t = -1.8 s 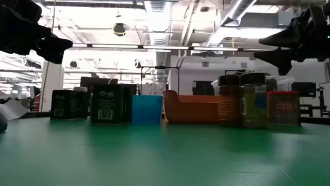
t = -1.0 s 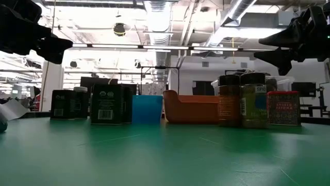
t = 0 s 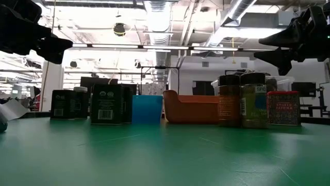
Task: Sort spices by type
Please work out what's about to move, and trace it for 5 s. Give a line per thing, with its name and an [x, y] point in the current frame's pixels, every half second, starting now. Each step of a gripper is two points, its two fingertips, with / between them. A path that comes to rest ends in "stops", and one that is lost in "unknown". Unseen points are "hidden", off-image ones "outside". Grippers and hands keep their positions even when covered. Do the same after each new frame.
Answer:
robot's left gripper: [67, 49]/[48, 40] [67, 48]/[49, 34] [71, 50]/[57, 36] [78, 38]/[69, 28] [96, 49]/[89, 42] [110, 72]/[104, 68] [106, 86]/[100, 85] [104, 87]/[97, 85] [107, 84]/[101, 81] [103, 102]/[98, 102] [109, 102]/[106, 102]
robot's right gripper: [258, 44]/[254, 57] [258, 44]/[254, 57] [256, 45]/[253, 59] [253, 41]/[254, 56] [254, 39]/[252, 55] [242, 32]/[240, 41] [202, 25]/[202, 26] [197, 34]/[197, 34] [197, 37]/[197, 38] stops

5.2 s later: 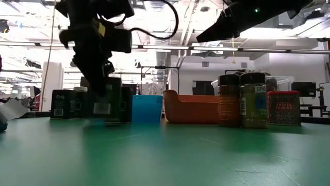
black spice tin with barcode: [104, 98] [134, 61] [125, 72] [121, 79] [138, 68] [143, 78] [148, 91] hidden hidden hidden hidden
robot's left gripper: [105, 97]/[102, 94] [133, 63]/[132, 60] [128, 77]/[129, 77] [120, 80]/[119, 79] [138, 67]/[138, 67] [146, 76]/[146, 76] [148, 96]/[147, 97] [147, 100]/[146, 101] [148, 98]/[147, 100] [153, 82]/[152, 83] [149, 57]/[144, 55]
robot's right gripper: [197, 39]/[198, 40] [197, 39]/[198, 41] [198, 44]/[199, 46] [198, 47]/[200, 49] [198, 47]/[200, 49] [197, 45]/[199, 47] [199, 48]/[201, 50] [198, 44]/[200, 47] [198, 44]/[200, 47] [199, 45]/[200, 47] [203, 55]/[204, 56]

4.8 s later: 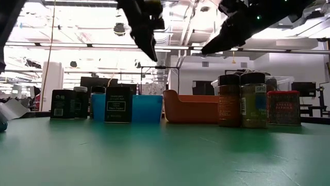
black pepper tin with framed label: [119, 105] [119, 105] [119, 105] [118, 105] [116, 104] [115, 104] [114, 103] [123, 91] [152, 70] [145, 72] [149, 77]
blue plastic bin: [127, 108] [127, 108] [127, 108] [127, 108] [127, 108] [127, 108] [127, 108] [127, 108] [137, 101] [136, 107] [136, 108]
orange plastic bin: [195, 108] [195, 108] [195, 108] [195, 108] [195, 108] [195, 108] [195, 108] [195, 108] [202, 108] stops
robot's left gripper: [156, 61]/[154, 60] [130, 66]/[124, 63] [125, 84]/[120, 83] [125, 87]/[118, 87] [123, 87]/[114, 84] [123, 88]/[112, 86] [120, 94]/[112, 94] [129, 81]/[124, 79] [150, 65]/[149, 62] [143, 66]/[141, 61] [153, 67]/[153, 67]

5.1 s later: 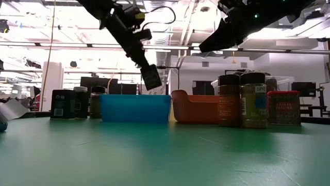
black pepper tin with framed label: [151, 78] [140, 101] hidden hidden hidden hidden hidden hidden hidden hidden hidden
white-capped spice jar: [80, 101] [80, 101] [80, 101] [80, 101] [80, 101] [80, 101] [80, 101] [82, 101] [81, 101] [85, 92] [89, 84]
robot's left gripper: [151, 71]/[151, 71] [142, 93]/[141, 95] [142, 93]/[141, 95] [136, 74]/[135, 75] [103, 80]/[105, 80] [82, 84]/[86, 84] [78, 89]/[83, 89] [80, 92]/[87, 91] [76, 98]/[81, 97] [77, 97]/[80, 97] [90, 74]/[93, 74]

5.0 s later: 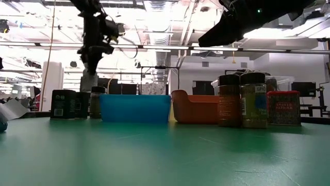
white-capped spice jar: [89, 84] [129, 80] [161, 76] hidden hidden hidden hidden hidden hidden hidden hidden
robot's left gripper: [90, 74]/[93, 74] [135, 61]/[138, 60] [164, 74]/[167, 73] [181, 85]/[183, 84] [175, 95]/[175, 95] [178, 95]/[178, 94] [172, 69]/[172, 69] [137, 65]/[137, 63] [107, 72]/[112, 74] [100, 89]/[107, 88] [101, 91]/[107, 90]
robot's right gripper: [199, 41]/[199, 45] [199, 42]/[200, 46] [209, 46]/[210, 48] [214, 52]/[215, 54] [213, 51]/[215, 53] [213, 51]/[214, 53] [213, 51]/[215, 53] [216, 55]/[217, 57] [208, 42]/[209, 45] [207, 39]/[208, 42] [206, 37]/[207, 41]

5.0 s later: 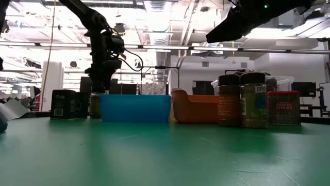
small white spice shaker: hidden hidden hidden hidden hidden hidden hidden hidden hidden [122, 88] [145, 89]
robot's left gripper: [101, 91]/[107, 90] [100, 91]/[105, 90] [103, 85]/[108, 84] [98, 86]/[104, 86] [99, 86]/[107, 86] [98, 90]/[106, 90] [98, 96]/[106, 96] [98, 96]/[104, 96] [103, 92]/[107, 92] [120, 74]/[124, 73] [152, 66]/[155, 64]
robot's right gripper: [206, 37]/[207, 41] [206, 37]/[207, 41] [206, 37]/[207, 40] [206, 36]/[207, 39] [205, 32]/[206, 36] [205, 31]/[206, 35] [205, 30]/[205, 34] [205, 30]/[205, 34] [205, 30]/[205, 34] [205, 30]/[205, 34] [204, 32]/[204, 36]

